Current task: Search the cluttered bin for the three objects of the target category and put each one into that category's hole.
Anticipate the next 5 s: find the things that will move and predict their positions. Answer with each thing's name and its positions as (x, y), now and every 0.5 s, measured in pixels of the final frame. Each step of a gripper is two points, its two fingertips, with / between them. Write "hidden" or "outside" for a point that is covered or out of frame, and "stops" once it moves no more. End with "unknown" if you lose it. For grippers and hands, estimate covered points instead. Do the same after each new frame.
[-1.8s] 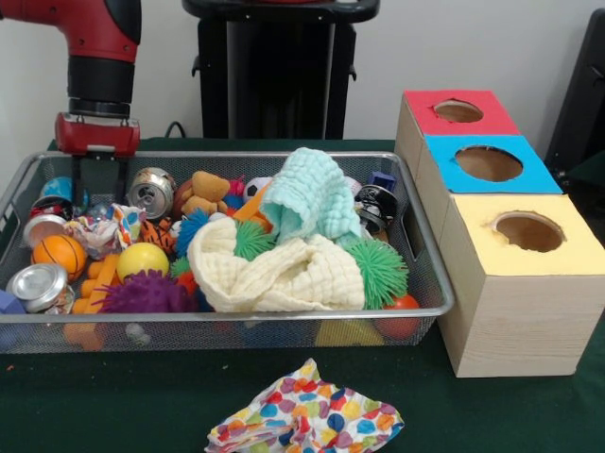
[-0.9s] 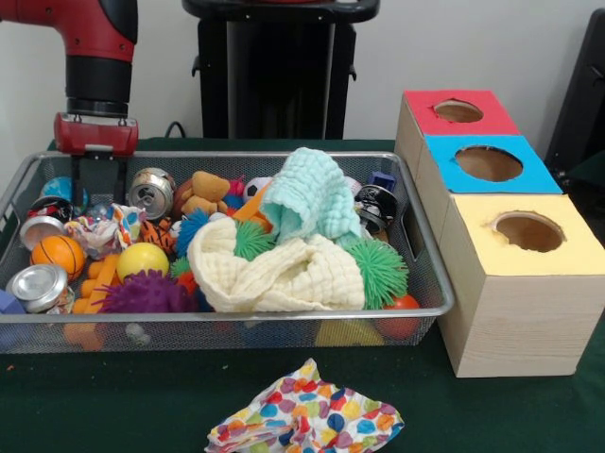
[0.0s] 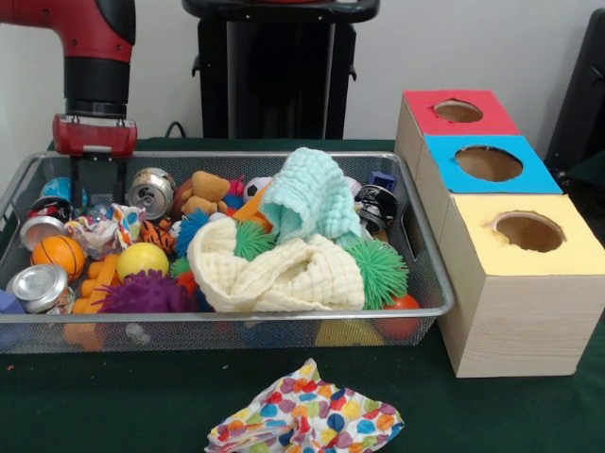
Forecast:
crushed silver can: (152, 193) (149, 195) (146, 196) (149, 193) (155, 186) (152, 188) (145, 197) (144, 198) (143, 202) (147, 203) (151, 201)
tan teddy bear: (205, 194) (205, 194) (205, 194) (205, 194) (206, 195) (206, 195) (204, 195) (204, 195) (205, 195) (211, 195) (221, 195)
small brown football: (190, 200) (190, 200) (190, 200) (190, 200) (190, 200) (190, 200) (190, 200) (190, 200) (192, 200) (201, 196) (211, 189)
gripper: (110, 208)/(79, 208) (116, 218)/(84, 219) (109, 222)/(100, 222) (112, 217)/(104, 217) (132, 175)/(132, 175) (139, 154)/(139, 154) (155, 164)/(155, 164) (174, 190)/(174, 190) (167, 201)/(167, 201) (176, 200)/(176, 200) (195, 175)/(195, 175)

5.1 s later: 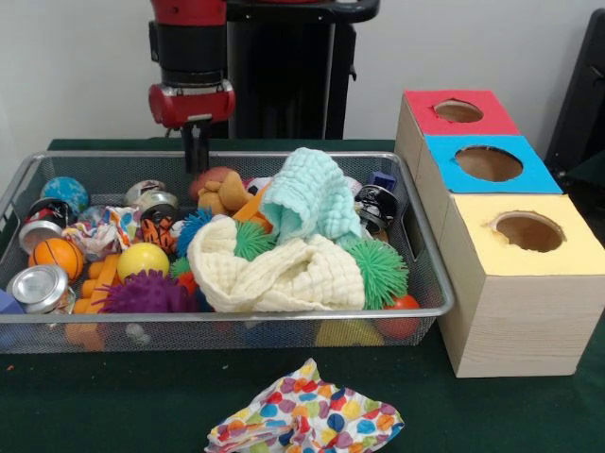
crushed silver can: (151, 201) (142, 200) stops
tan teddy bear: (223, 194) (208, 195) (202, 195) stops
small brown football: (213, 187) (194, 192) (186, 194) stops
gripper: (198, 171)/(198, 171) (192, 139)/(192, 139) (164, 136)/(164, 136) (150, 166)/(150, 166) (153, 190)/(135, 193) (152, 198)/(117, 204) (120, 198)/(85, 203) (91, 207)/(54, 211) (94, 234)/(57, 239) (88, 235)/(52, 240) (61, 214)/(23, 217)

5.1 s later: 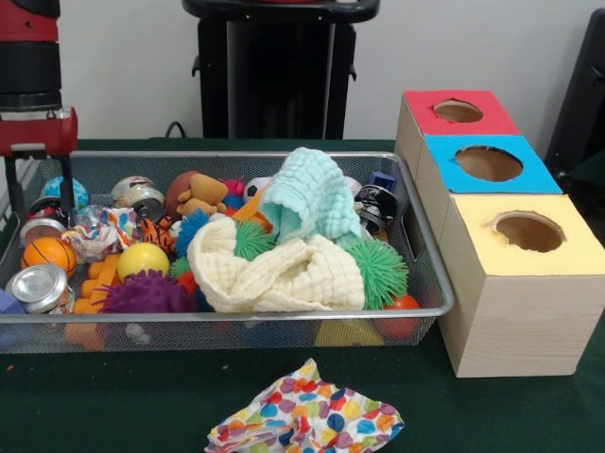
gripper: (56, 209)/(19, 212) (61, 179)/(23, 180) (113, 169)/(78, 171) (145, 183)/(112, 186) (152, 189)/(121, 193) (148, 188)/(116, 191) (128, 179)/(94, 181) (118, 177)/(83, 178) (129, 201)/(95, 204) (137, 218)/(104, 222) (129, 226)/(95, 230)

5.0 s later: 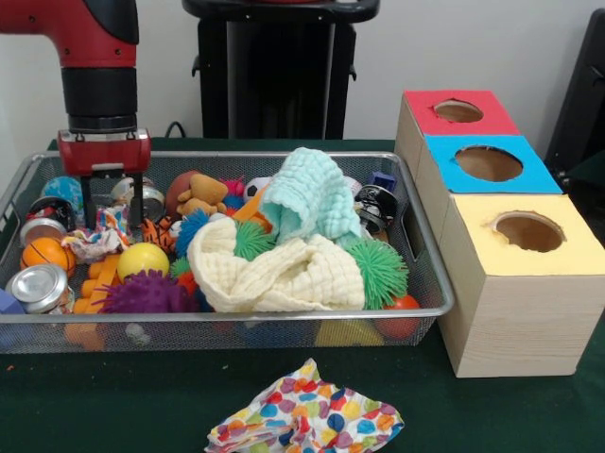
gripper: (129, 226)/(95, 230) (121, 220)/(85, 223) (86, 201)/(48, 199) (66, 201)/(29, 199) (65, 200)/(29, 199) (60, 187)/(25, 185) (101, 173)/(68, 173) (115, 167)/(84, 167) (119, 172)/(88, 172) (118, 172)/(87, 172) (122, 177)/(90, 177)

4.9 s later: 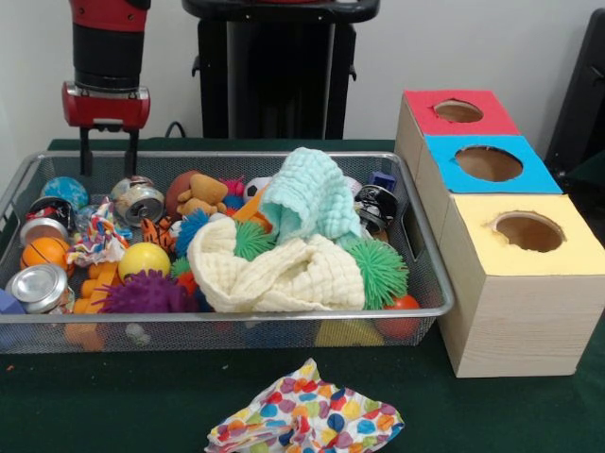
crushed silver can: (138, 200) (138, 200) (138, 200) (137, 199) (137, 200) (133, 203) (125, 204) (134, 202) (140, 200) stops
crushed clear plastic bottle: (99, 222) (99, 222) (99, 222) (99, 222) (98, 222) (93, 222) (86, 224) (97, 224) (103, 225) (105, 227) (106, 229)
gripper: (121, 177)/(89, 177) (129, 183)/(96, 183) (134, 187)/(101, 189) (145, 191)/(114, 194) (154, 200)/(123, 203) (147, 204)/(116, 207) (126, 210)/(92, 211) (108, 214)/(74, 215) (101, 220)/(67, 220) (102, 221)/(68, 222) (106, 227)/(73, 228)

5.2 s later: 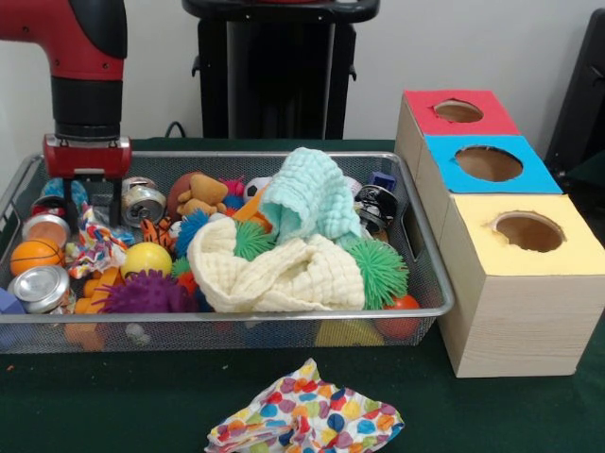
crushed clear plastic bottle: (106, 229) (106, 230) (105, 230) (107, 223) (131, 192) (158, 171) (162, 178) (150, 201) stops
crumpled polka-dot cloth: (95, 245) (95, 245) (95, 245) (97, 244) (108, 232) (116, 223) stops
gripper: (106, 228)/(74, 229) (107, 229)/(74, 230) (93, 229)/(74, 230) (95, 224)/(76, 224) (132, 177)/(132, 177) (172, 127)/(172, 127) (160, 105)/(160, 105) (168, 85)/(168, 85) (184, 90)/(184, 90) (183, 111)/(170, 110) (182, 117)/(151, 115)

